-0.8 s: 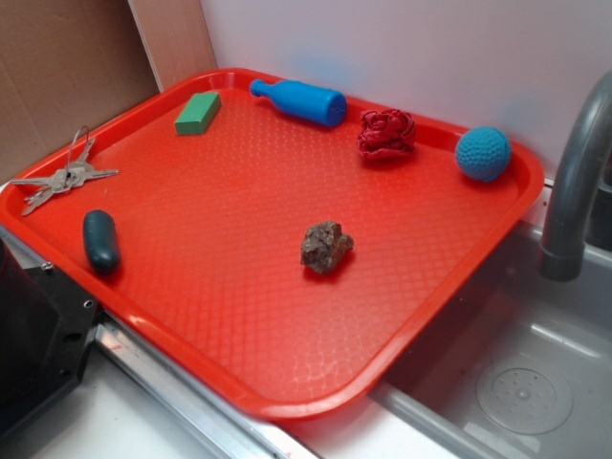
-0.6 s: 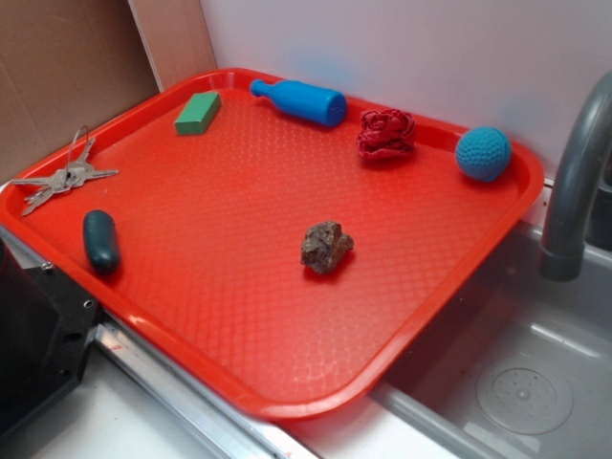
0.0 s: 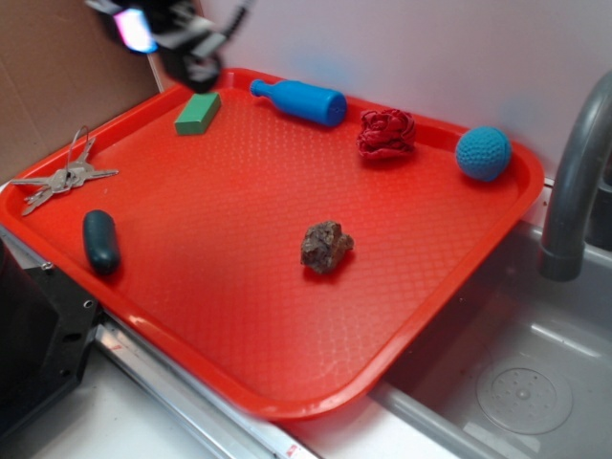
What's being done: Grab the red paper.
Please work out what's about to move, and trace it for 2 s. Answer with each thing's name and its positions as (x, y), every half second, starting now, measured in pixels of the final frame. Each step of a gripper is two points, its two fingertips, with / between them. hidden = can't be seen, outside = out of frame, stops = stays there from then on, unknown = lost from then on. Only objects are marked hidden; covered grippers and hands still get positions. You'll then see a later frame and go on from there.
robot's right gripper: (153, 38)/(204, 61) (330, 85)/(380, 112) (397, 113)/(443, 141) (387, 139)/(417, 160) (306, 73)/(330, 81)

